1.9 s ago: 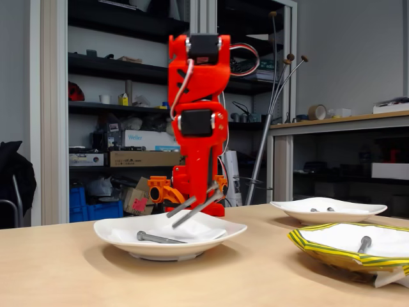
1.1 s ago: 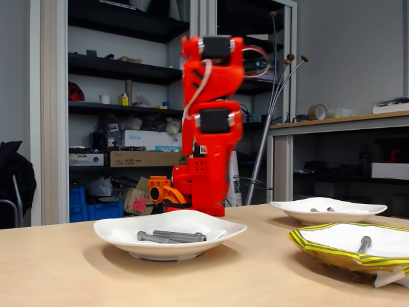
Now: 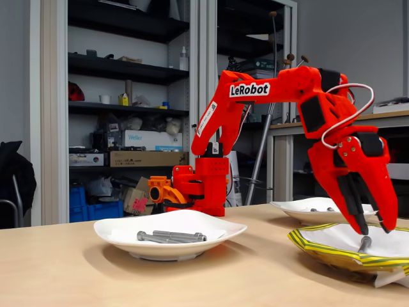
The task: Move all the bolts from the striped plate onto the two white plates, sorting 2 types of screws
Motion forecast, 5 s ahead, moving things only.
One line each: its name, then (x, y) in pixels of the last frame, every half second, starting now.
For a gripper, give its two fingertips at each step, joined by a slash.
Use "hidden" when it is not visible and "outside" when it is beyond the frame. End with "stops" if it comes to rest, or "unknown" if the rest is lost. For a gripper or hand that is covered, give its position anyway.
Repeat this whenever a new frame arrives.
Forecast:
long steel bolt: (364, 246) (364, 247) (360, 247) (343, 241) (336, 235) (335, 233) (335, 233) (335, 233) (335, 233) (288, 218) (241, 203)
gripper: (367, 232)/(381, 230) (348, 246)/(358, 246) (361, 249)/(363, 250) (350, 231)/(350, 231) (286, 185)/(286, 185) (301, 183)/(306, 181) (341, 204)/(331, 205) (359, 218)/(345, 221) (343, 237)/(331, 239) (332, 229)/(332, 229) (259, 190)/(259, 190)

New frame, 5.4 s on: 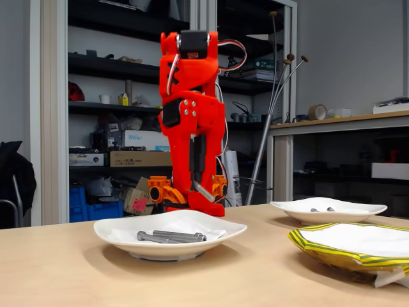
long steel bolt: (203, 191) (197, 233) (191, 234) stops
gripper: (200, 192)/(200, 192) (203, 202)/(195, 202) (253, 181)/(253, 181) (254, 185)/(254, 185) (247, 202)/(247, 202) (239, 222)/(239, 222) (237, 226)/(237, 226) stops

